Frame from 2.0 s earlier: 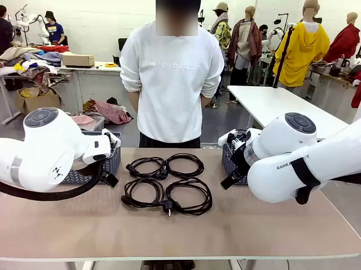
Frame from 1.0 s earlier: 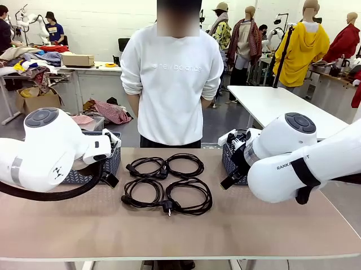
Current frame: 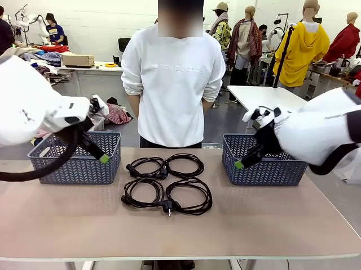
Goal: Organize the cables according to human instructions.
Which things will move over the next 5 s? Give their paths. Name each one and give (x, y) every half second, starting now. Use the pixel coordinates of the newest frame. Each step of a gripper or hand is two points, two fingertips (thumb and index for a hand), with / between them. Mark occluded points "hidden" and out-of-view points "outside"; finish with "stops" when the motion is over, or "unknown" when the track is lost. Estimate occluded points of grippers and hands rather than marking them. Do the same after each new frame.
hand on the left: outside outside outside outside (140, 143)/(138, 145) (139, 145)/(136, 147) (120, 124)/(116, 129) (103, 127)/(99, 137) (98, 131)/(93, 143) (96, 132)/(92, 144) (95, 132)/(91, 145)
robot's left gripper: (104, 159)/(92, 146) (95, 147)/(85, 137) (80, 144)/(73, 134) (77, 143)/(71, 134) (78, 144)/(71, 134) (77, 144)/(71, 134) (77, 144)/(71, 134) (77, 144)/(71, 134) (77, 144)/(71, 134) (78, 145)/(72, 135) (111, 160)/(109, 145)
robot's right gripper: (250, 153)/(238, 165) (258, 145)/(250, 155) (262, 140)/(256, 150) (266, 139)/(260, 149) stops

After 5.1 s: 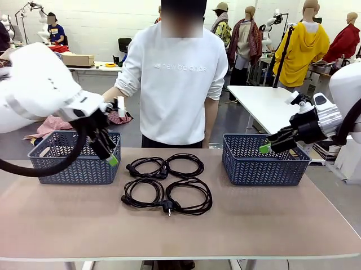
coiled black power cable: (145, 194) (145, 194) (145, 194) (145, 194) (145, 194) (145, 194) (145, 194) (145, 194) (145, 194) (145, 191) (144, 177)
robot's left gripper: (117, 165)/(117, 149) (134, 188)/(137, 169) (136, 193)/(139, 175) (136, 193)/(139, 175) (139, 201)/(141, 183) (142, 209)/(144, 191) (143, 211)/(145, 193) (143, 212)/(145, 194) (144, 211)/(145, 201) (145, 206)/(145, 206) (145, 206)/(145, 203)

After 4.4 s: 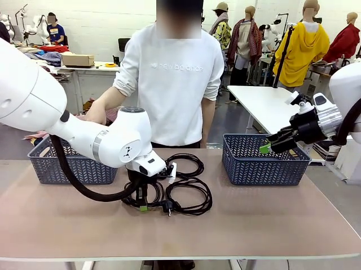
coiled black power cable: (145, 194) (144, 180) (143, 165) (136, 148) (108, 126) (88, 128) (87, 132) (88, 136) (83, 139) (78, 143) (76, 159)
hand on the left: (96, 133)/(92, 145) outside outside outside (139, 141)/(136, 144) (140, 146)/(137, 148) stops
robot's left gripper: (145, 207)/(145, 205) (145, 207)/(145, 204) (143, 193)/(143, 190) (136, 153)/(137, 150) (104, 134)/(104, 131) (86, 136)/(86, 134) (86, 138)/(87, 135) (87, 140)/(88, 138) (81, 145)/(81, 142) (76, 148)/(76, 144) (75, 149)/(77, 139)

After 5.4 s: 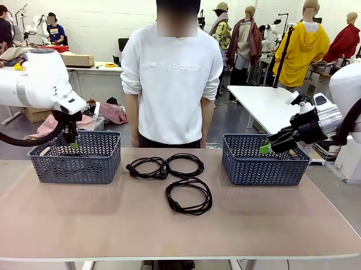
hand on the left: (138, 146)/(135, 148) (139, 146)/(136, 148) (139, 146)/(136, 148) (139, 146)/(136, 148) (139, 146)/(136, 148) (139, 146)/(136, 148) (131, 135)/(127, 139) (118, 118)/(113, 125) (101, 126)/(96, 135) (98, 130)/(93, 142) (97, 130)/(92, 141)
hand on the right: (200, 147)/(202, 150) (201, 147)/(204, 150) (202, 147)/(204, 150) (202, 147)/(204, 150) (202, 147)/(204, 150) (202, 147)/(204, 150) (202, 147)/(205, 150) (203, 147)/(206, 150) (207, 148)/(209, 151) stops
robot's left gripper: (73, 147)/(75, 132) (72, 146)/(75, 132) (73, 146)/(76, 132) (84, 145)/(86, 130) (94, 154)/(95, 138) (96, 171)/(99, 154) stops

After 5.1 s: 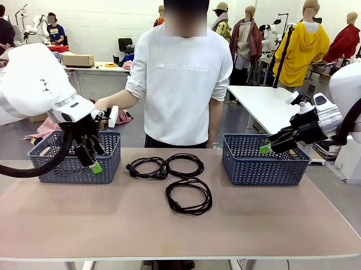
robot's left gripper: (98, 171)/(103, 153) (128, 163)/(134, 147) (142, 164)/(146, 150) (145, 164)/(147, 150) (145, 164)/(147, 150) (142, 170)/(145, 157) (140, 176)/(144, 162) (141, 179)/(145, 166) (141, 182)/(144, 169) (141, 182)/(144, 169) (142, 183)/(144, 174)

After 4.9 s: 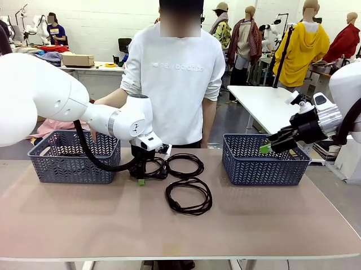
coiled black power cable: (147, 168) (147, 168) (146, 167) (146, 157) (143, 137) (127, 131) (108, 129) (89, 127) (88, 131) (88, 138) (88, 157)
hand on the left: (99, 130)/(95, 142) (99, 130)/(95, 142) (99, 130)/(95, 142) (113, 121)/(109, 127) (136, 137)/(133, 140) (141, 143)/(137, 146) (140, 145)/(137, 147) stops
robot's left gripper: (142, 183)/(144, 173) (143, 180)/(144, 176) (144, 177)/(144, 175) (144, 168)/(144, 166) (143, 147)/(144, 145) (118, 129)/(119, 127) (91, 132)/(92, 129) (84, 139)/(85, 137) (84, 143)/(84, 141) (85, 145)/(86, 139) (85, 145)/(86, 133)

